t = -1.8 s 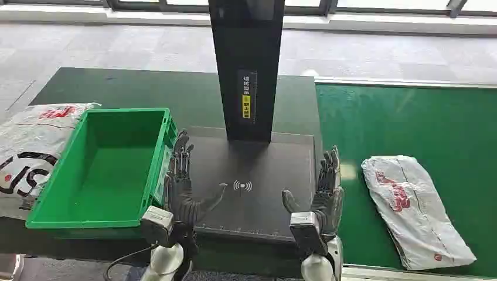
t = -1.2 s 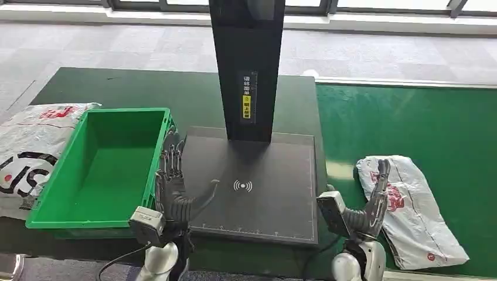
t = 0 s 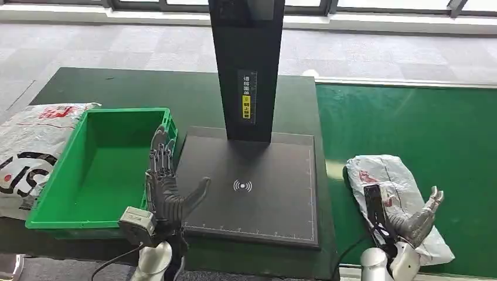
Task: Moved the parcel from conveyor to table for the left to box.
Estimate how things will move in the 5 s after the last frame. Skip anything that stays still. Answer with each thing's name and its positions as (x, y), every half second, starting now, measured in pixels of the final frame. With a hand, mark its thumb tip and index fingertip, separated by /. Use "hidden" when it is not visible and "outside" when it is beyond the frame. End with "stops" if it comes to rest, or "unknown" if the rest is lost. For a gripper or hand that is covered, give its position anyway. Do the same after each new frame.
white mailer bag with red print and dark seam: (396, 210) (390, 209) (384, 208) (377, 209) (372, 210) (369, 211) (366, 211) (362, 211) (359, 211) (356, 211) (354, 212)
right robot hand: (381, 208)/(435, 188) (366, 207)/(414, 205) (370, 213)/(395, 215) (371, 217)/(385, 218) (370, 217)/(381, 219) (368, 216)/(384, 216) (364, 212)/(403, 209) (359, 212)/(396, 208) (353, 212)/(389, 208) (351, 211)/(382, 209) (354, 209)/(374, 212)

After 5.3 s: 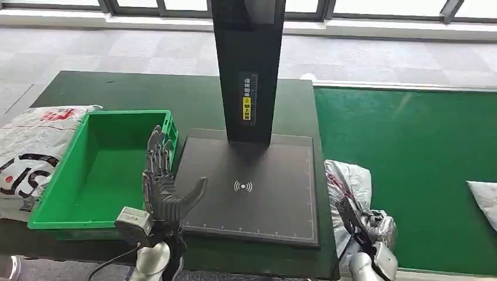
white mailer bag with red print and dark seam: (353, 213) (365, 198) (374, 141) (375, 137) (348, 139) (270, 164) (253, 182) (254, 198) (257, 198) (264, 199) (271, 200)
white mailer bag with faded red print: (487, 203) (486, 206) (485, 209) (483, 212) (481, 215) (480, 218) (479, 220) (477, 223) (474, 225) (472, 226) (469, 227)
left robot hand: (204, 178)/(169, 141) (204, 178)/(169, 140) (205, 178)/(169, 140) (205, 178)/(169, 141) (203, 178)/(168, 141) (203, 178)/(169, 142) (203, 178)/(169, 143) (203, 177)/(169, 143) (210, 183)/(177, 146) (221, 192)/(190, 150) (233, 201)/(203, 154)
right robot hand: (356, 207)/(370, 213) (370, 192)/(384, 203) (391, 171)/(405, 165) (391, 169)/(406, 162) (369, 167)/(382, 159) (298, 173)/(308, 163) (279, 184)/(285, 174) (270, 189)/(289, 162) (280, 184)/(313, 150) (298, 175)/(345, 138) (316, 165)/(377, 127)

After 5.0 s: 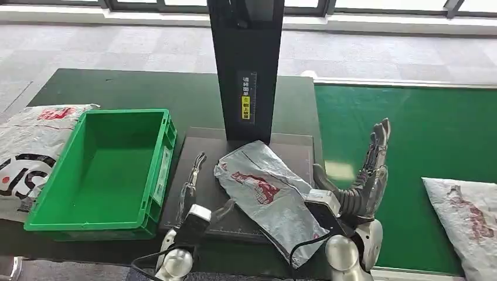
white mailer bag with red print and dark seam: (271, 200) (271, 200) (271, 200) (271, 201) (271, 205) (271, 209) (253, 180) (220, 142) (167, 131) (100, 133) (92, 146)
white mailer bag with faded red print: (469, 227) (466, 227) (463, 227) (459, 227) (455, 227) (451, 227) (446, 227) (442, 228) (439, 228) (435, 228) (431, 228)
left robot hand: (233, 201)/(203, 154) (254, 197)/(237, 153) (272, 195)/(265, 154) (277, 200)/(271, 166) (274, 201)/(270, 175) (271, 201)/(269, 183) (254, 181)/(250, 159) (211, 148)/(203, 123) (163, 138)/(151, 113) (105, 138)/(85, 118) (89, 143)/(51, 121)
right robot hand: (316, 165)/(377, 127) (318, 164)/(380, 126) (319, 163)/(381, 125) (317, 162)/(379, 124) (316, 161)/(379, 123) (316, 160)/(379, 123) (320, 158)/(386, 121) (325, 159)/(393, 123) stops

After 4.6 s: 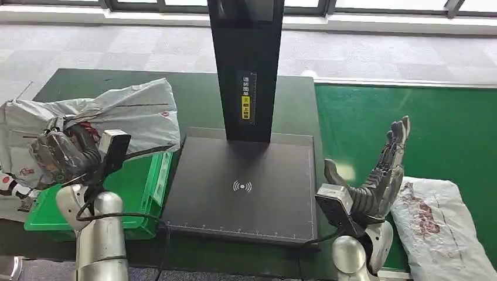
white mailer bag with red print and dark seam: (87, 134) (94, 149) (100, 161) (101, 165) stops
white mailer bag with faded red print: (434, 228) (430, 228) (425, 228) (419, 228) (412, 228) (407, 228) (403, 228) (399, 227) (395, 227) (391, 230) (391, 217)
left robot hand: (94, 138)/(72, 119) (88, 144)/(45, 122) (86, 147)/(25, 123) (97, 138)/(29, 120) (128, 133)/(63, 109) (178, 139)/(125, 100) (194, 153)/(146, 112) (196, 157)/(149, 116) stops
right robot hand: (328, 160)/(396, 124) (326, 161)/(394, 125) (326, 163)/(394, 128) (334, 164)/(401, 133) (348, 171)/(414, 147) (368, 192)/(432, 179) (380, 215)/(439, 213) (375, 224)/(428, 229) (374, 224)/(410, 232) (376, 218)/(395, 232) (380, 212)/(407, 215)

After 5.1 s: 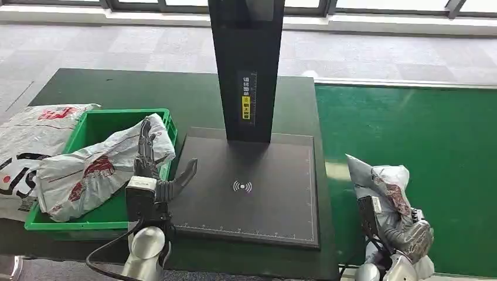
white mailer bag with faded red print: (391, 214) (388, 165) (326, 154) (302, 171) (278, 188) (273, 192) stops
crumpled white mailer bag: hidden hidden hidden hidden (494, 197) (493, 198) (491, 199) (489, 201) (488, 202) (486, 204) (484, 206)
left robot hand: (195, 159)/(148, 120) (196, 161)/(151, 122) (198, 163)/(153, 124) (199, 163)/(153, 125) (199, 164)/(154, 126) (199, 163)/(152, 126) (207, 168)/(167, 129) (229, 181)/(206, 135) (250, 193)/(245, 141) (271, 203)/(277, 149) (287, 208)/(295, 157)
right robot hand: (381, 211)/(410, 210) (392, 179)/(419, 168) (335, 161)/(354, 148) (308, 176)/(325, 157) (281, 190)/(296, 167) (272, 192)/(294, 164) (281, 191)/(316, 158) (311, 188)/(363, 149) (341, 185)/(410, 140) (359, 182)/(439, 134) (359, 179)/(439, 134)

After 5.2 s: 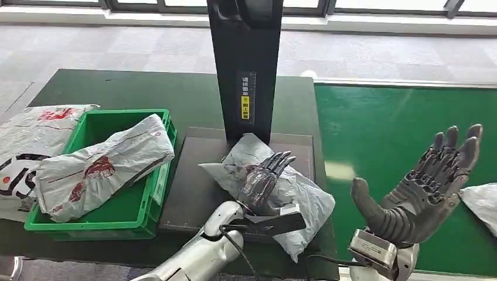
white mailer bag with faded red print: (276, 193) (268, 187) (259, 183) (250, 180) (228, 165) (185, 139) (111, 128) (74, 140) (83, 154) (89, 160) (88, 163)
crumpled white mailer bag: (484, 207) (483, 210) (482, 212) (482, 215) (481, 217) (480, 219) (479, 221) (478, 222) (477, 224) (475, 225) (472, 226)
left robot hand: (288, 208)/(295, 158) (276, 199)/(284, 159) (266, 198)/(271, 177) (257, 189)/(261, 167) (230, 164)/(227, 140) (173, 129)/(162, 104) (99, 108)/(79, 90) (65, 118)/(43, 104) (79, 127)/(30, 103) (94, 130)/(33, 96) (108, 128)/(64, 98)
right robot hand: (359, 179)/(439, 134) (359, 179)/(439, 134) (359, 179)/(439, 134) (361, 179)/(442, 134) (365, 179)/(447, 134) (369, 180)/(452, 137) (367, 180)/(450, 137) (363, 179)/(444, 137) (358, 178)/(436, 136) (352, 178)/(429, 135) (353, 175)/(426, 140)

